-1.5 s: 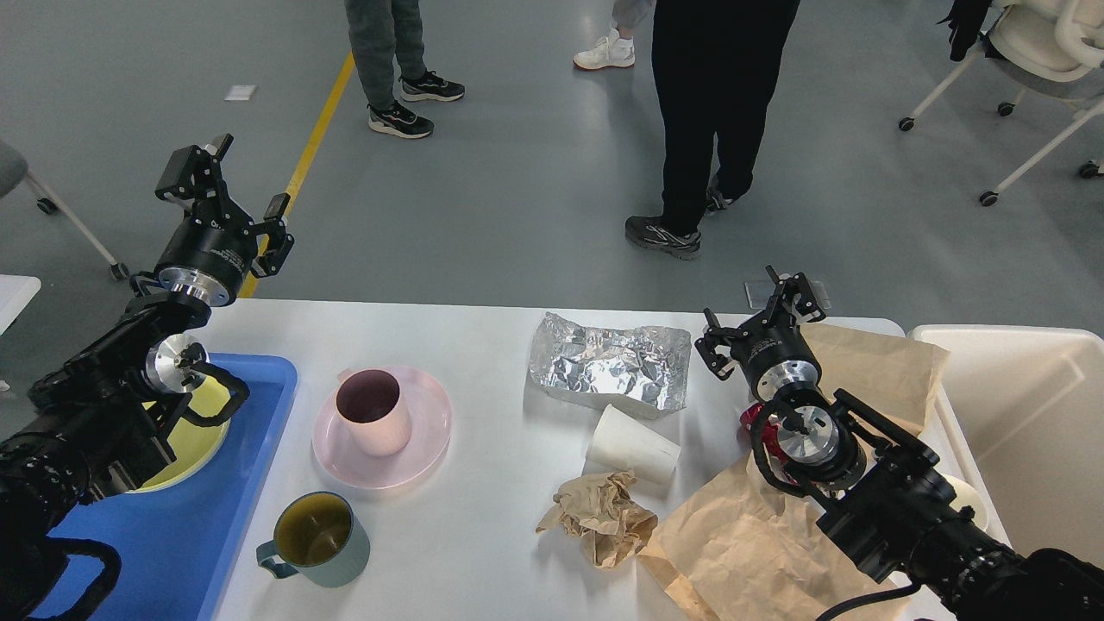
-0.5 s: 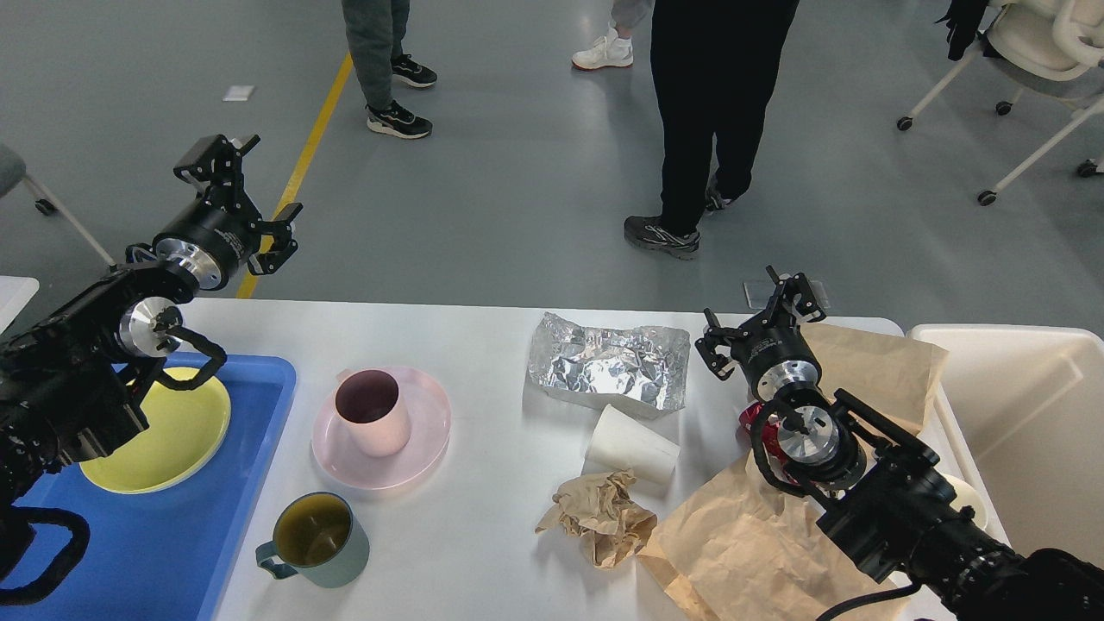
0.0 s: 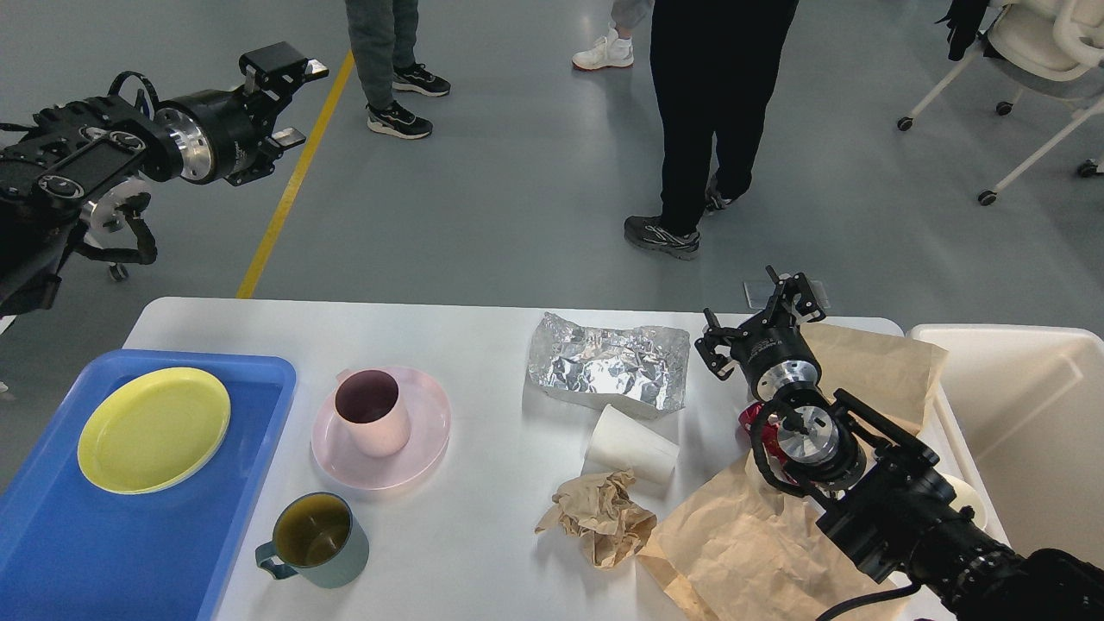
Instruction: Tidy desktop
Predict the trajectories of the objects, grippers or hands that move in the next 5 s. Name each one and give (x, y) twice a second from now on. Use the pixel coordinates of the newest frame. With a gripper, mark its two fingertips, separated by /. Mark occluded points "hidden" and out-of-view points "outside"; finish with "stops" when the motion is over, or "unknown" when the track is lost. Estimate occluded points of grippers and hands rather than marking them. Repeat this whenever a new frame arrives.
teal mug: (317, 538) (317, 538) (317, 538) (317, 538) (317, 538) (317, 538) (317, 538) (322, 544) (338, 492) (330, 430) (181, 439)
robot's left gripper: (318, 68)/(295, 128) (335, 208)/(269, 225) (330, 315)/(253, 319) (306, 446)/(224, 442) (305, 494)/(226, 490) (311, 522)/(238, 513) (310, 535)/(265, 529) (290, 538)/(290, 538) (326, 484)/(326, 484) (296, 431)/(296, 431) (122, 450)/(122, 450)

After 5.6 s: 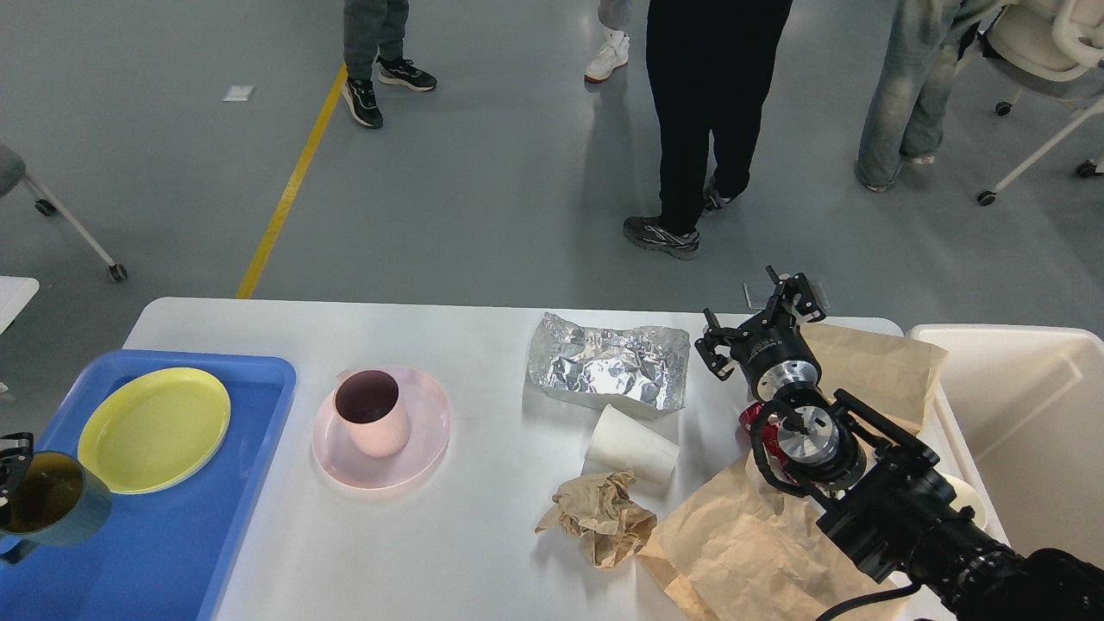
teal mug: (53, 502) (32, 534) (36, 544) (35, 555) stops
robot's left gripper: outside outside outside outside outside (190, 304)/(105, 300) (302, 294)/(226, 279) (344, 399)/(277, 390) (358, 415)/(295, 412) (366, 387)/(304, 382) (379, 403)/(331, 402)

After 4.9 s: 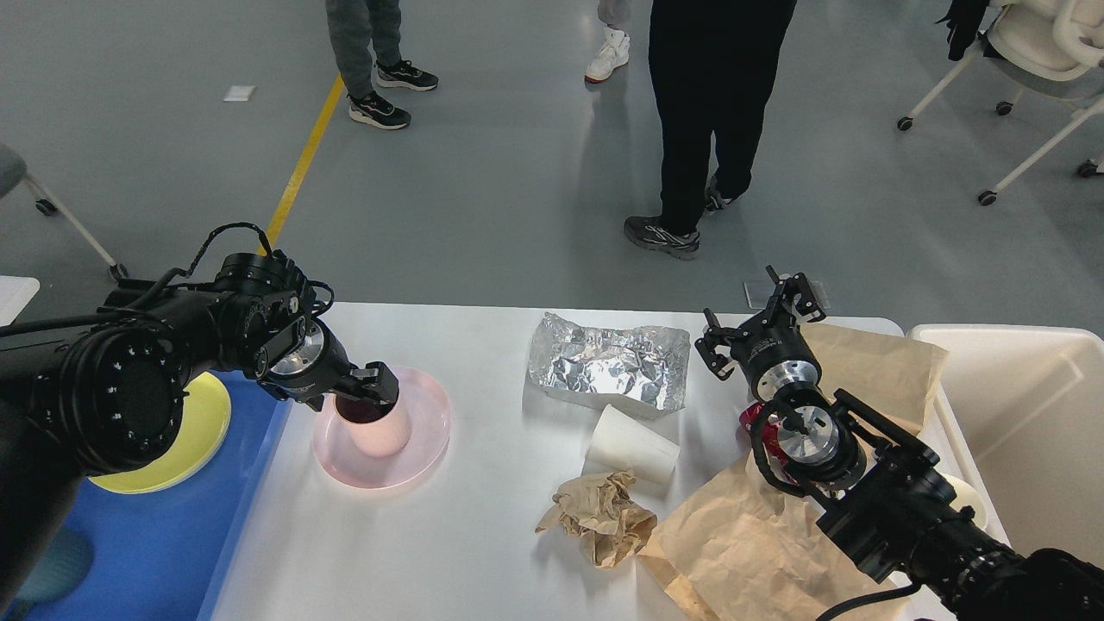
pink mug: (373, 412) (355, 430) (351, 439) (351, 356) (281, 297) (198, 390) (162, 511) (145, 540) (136, 558) stops
robot's left gripper: (379, 402)/(324, 400) (325, 423)/(323, 423) (319, 439)/(319, 439) (316, 337)/(316, 337) (246, 291)/(246, 291) (145, 400)/(145, 400) (114, 532)/(114, 532) (97, 552)/(97, 552) (97, 563)/(84, 566) (122, 545)/(48, 561) (147, 457)/(61, 471)

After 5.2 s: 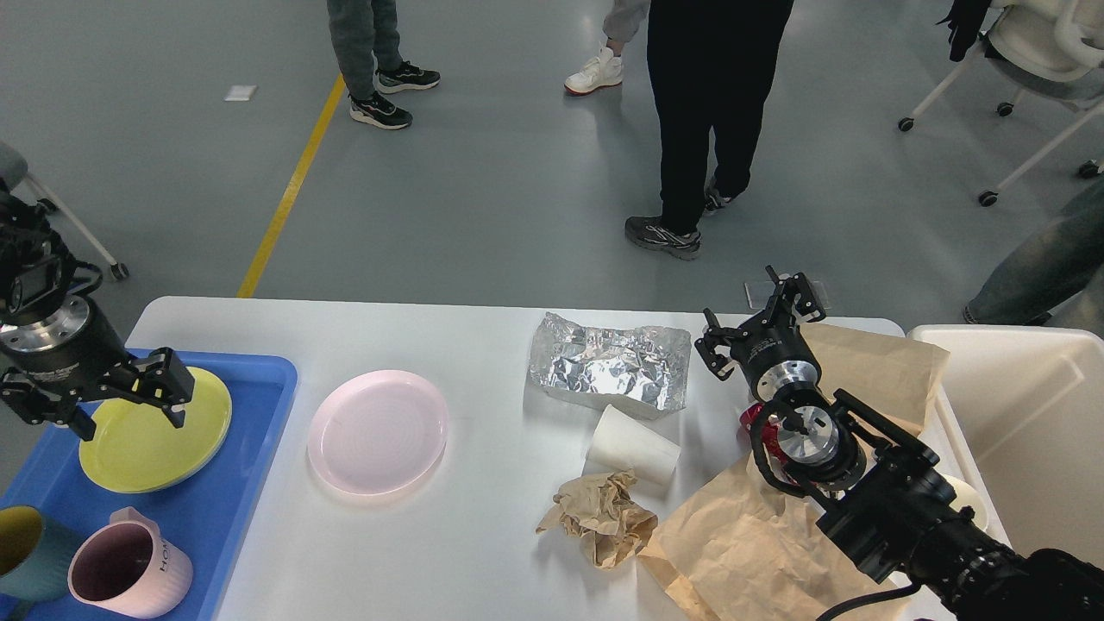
pink plate: (378, 435) (378, 435) (378, 435) (378, 435) (378, 435) (379, 438) (385, 466) (390, 493) (376, 460) (349, 365) (252, 342)
robot's left gripper: (190, 403)/(107, 411) (298, 355)/(221, 347) (336, 426)/(266, 418) (335, 434)/(267, 430) (357, 443)/(294, 445) (348, 469)/(287, 471) (344, 476)/(309, 478) (323, 502)/(323, 502) (313, 503)/(313, 503) (279, 377)/(279, 377) (123, 329)/(123, 329)

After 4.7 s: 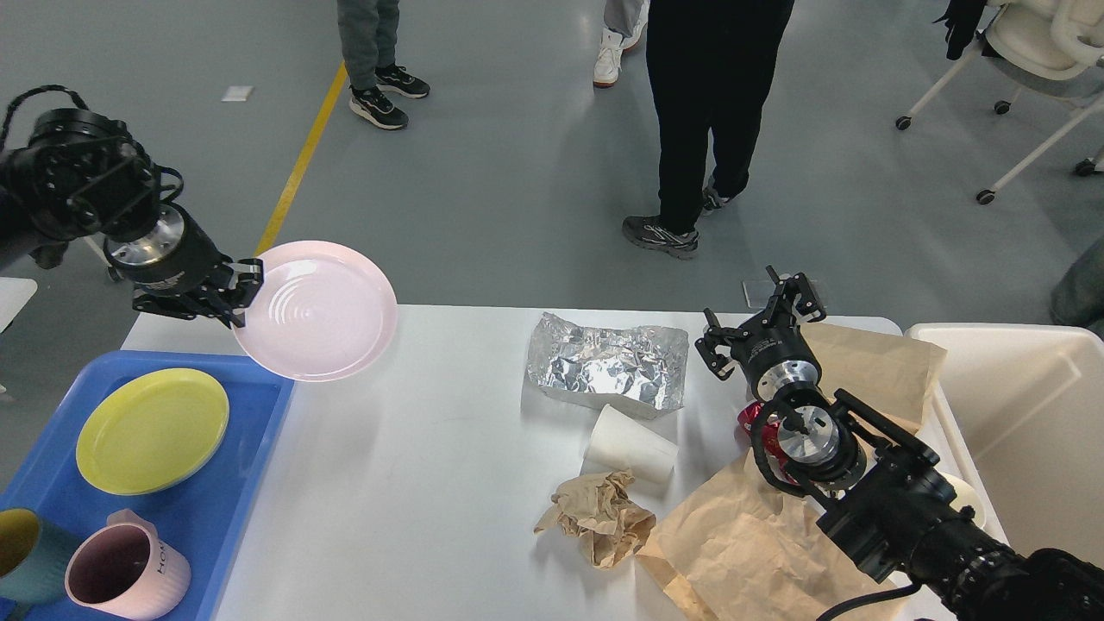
pink plate: (314, 310) (197, 370) (123, 409) (135, 408) (146, 407) (156, 424) stops
robot's left gripper: (230, 315)/(230, 315) (71, 402)/(71, 402) (20, 451)/(20, 451) (55, 458)/(55, 458) (82, 431)/(61, 443) (115, 419)/(45, 460) (96, 369)/(40, 421) (69, 302)/(62, 364) outside/(26, 312) outside/(31, 255) (19, 153)/(84, 212)

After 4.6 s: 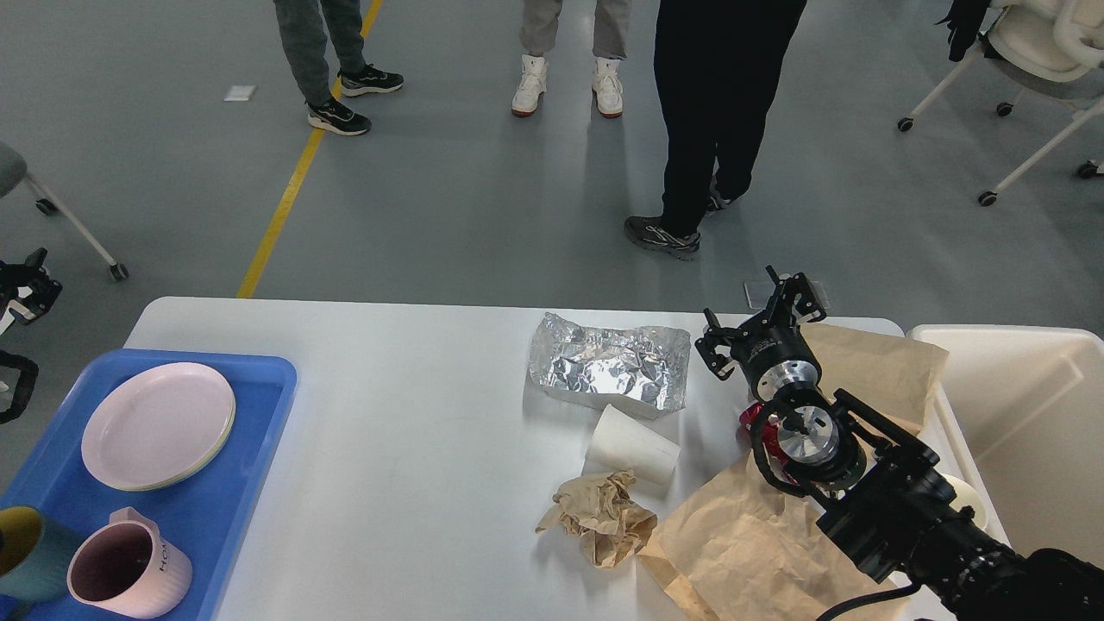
robot's left gripper: outside/(34, 243) (35, 139)/(101, 196) (144, 171)/(205, 216) (173, 199)/(234, 238) (177, 199)/(237, 238) (177, 199)/(237, 238) (177, 199)/(238, 238) (177, 199)/(238, 238) (177, 199)/(238, 238) (168, 195)/(231, 233) (157, 193)/(221, 229)
robot's right gripper: (763, 266)/(707, 305) (763, 266)/(707, 305) (763, 266)/(707, 305) (763, 266)/(707, 305) (763, 266)/(707, 305) (763, 266)/(707, 305) (763, 266)/(707, 305) (763, 266)/(707, 305) (763, 233)/(706, 274) (784, 214)/(726, 256) (801, 203)/(742, 245)

